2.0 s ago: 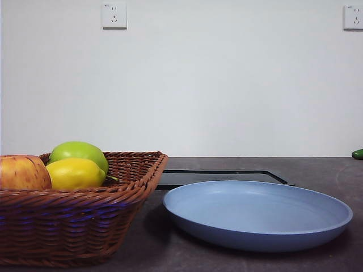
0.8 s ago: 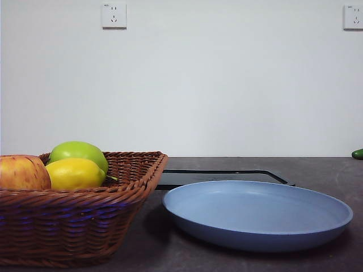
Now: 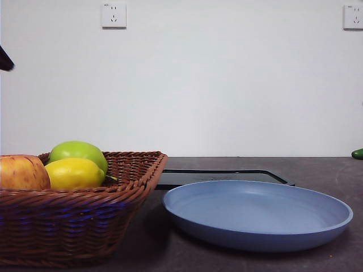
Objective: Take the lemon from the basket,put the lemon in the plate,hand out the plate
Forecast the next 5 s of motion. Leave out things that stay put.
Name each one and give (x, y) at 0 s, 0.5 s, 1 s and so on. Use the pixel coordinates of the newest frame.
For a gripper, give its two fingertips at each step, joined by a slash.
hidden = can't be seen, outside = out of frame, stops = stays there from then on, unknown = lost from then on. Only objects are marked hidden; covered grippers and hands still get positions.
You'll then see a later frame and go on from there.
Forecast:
yellow lemon: (74, 176) (74, 176) (74, 176) (74, 176) (74, 176) (74, 176) (74, 177) (99, 134) (194, 56) (241, 73) (247, 100)
blue plate: (258, 215) (259, 215) (261, 215) (275, 209) (287, 160) (290, 147) (289, 146) (286, 137) (273, 130) (250, 121) (245, 124)
left gripper: (12, 67)/(10, 69) (30, 70)/(28, 72) (30, 70)/(27, 72) (41, 61)/(18, 81) (52, 44)/(27, 60) (73, 126)/(59, 127) (76, 183)/(69, 175) (107, 143)/(94, 133) (208, 58)/(180, 58) (258, 77)/(223, 74) (264, 105)/(224, 101)
right gripper: outside (323, 192)/(351, 200) (323, 207)/(337, 212) (341, 191)/(349, 195) (359, 150)/(360, 156) (362, 140)/(362, 145) (362, 138)/(362, 143) (357, 132)/(361, 137) (337, 124)/(343, 128) (315, 113)/(321, 118) (311, 114)/(317, 118)

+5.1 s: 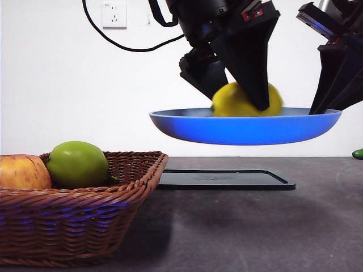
yellow lemon: (247, 104) (251, 111) (243, 132) (228, 157) (223, 162) stops
blue plate: (246, 125) (248, 131) (242, 147) (229, 166) (226, 171) stops
left gripper: (264, 109)/(222, 105) (243, 42)/(201, 44) outside outside outside outside outside outside (24, 35)/(22, 38) (22, 34)/(20, 38) outside
right gripper: (311, 115)/(317, 119) (310, 121)/(316, 124) (295, 139)/(301, 142) (274, 162)/(278, 165) (263, 144)/(279, 153) (280, 57)/(289, 62) outside outside (345, 23)/(348, 26) (349, 29)/(352, 32) (349, 29)/(352, 32)

